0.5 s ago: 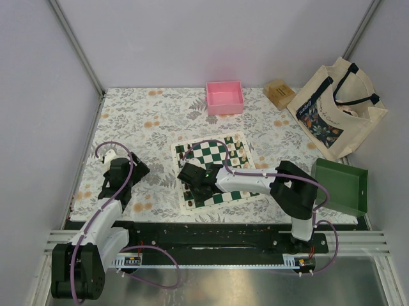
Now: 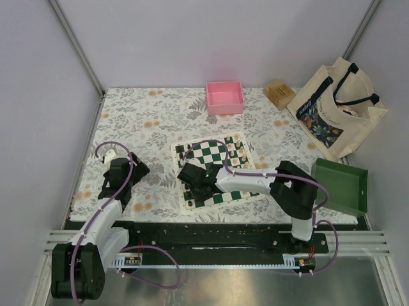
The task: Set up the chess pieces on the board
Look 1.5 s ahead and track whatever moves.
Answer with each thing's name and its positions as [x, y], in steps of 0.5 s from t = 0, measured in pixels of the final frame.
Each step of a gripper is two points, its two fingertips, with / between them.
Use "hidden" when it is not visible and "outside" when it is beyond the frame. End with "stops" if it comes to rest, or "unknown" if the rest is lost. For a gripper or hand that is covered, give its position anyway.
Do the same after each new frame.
robot's right gripper: [198, 200]/[201, 199] [197, 201]/[202, 198] [202, 183]/[222, 176] [268, 164]/[290, 171]

